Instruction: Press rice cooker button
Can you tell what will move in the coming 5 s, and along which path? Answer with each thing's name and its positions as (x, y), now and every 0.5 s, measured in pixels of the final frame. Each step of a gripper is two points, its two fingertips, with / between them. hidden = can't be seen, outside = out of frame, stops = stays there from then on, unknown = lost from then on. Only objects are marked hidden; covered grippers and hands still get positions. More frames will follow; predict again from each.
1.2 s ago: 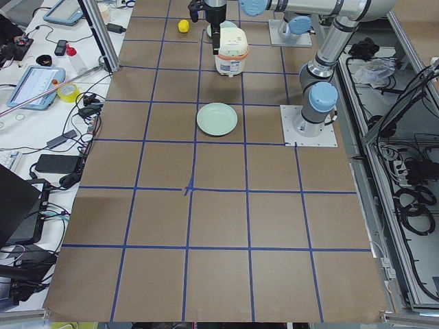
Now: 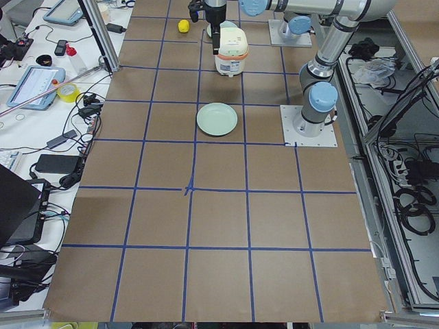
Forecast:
right gripper: outside outside outside outside outside outside (229, 20)/(231, 20) (230, 26)/(232, 26) stops

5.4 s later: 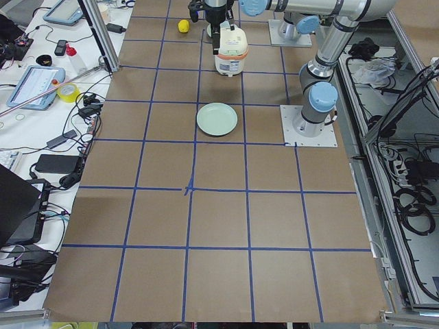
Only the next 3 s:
right gripper: (232, 30)/(233, 30) (229, 23)/(230, 23) (227, 19)/(228, 19) outside outside outside outside

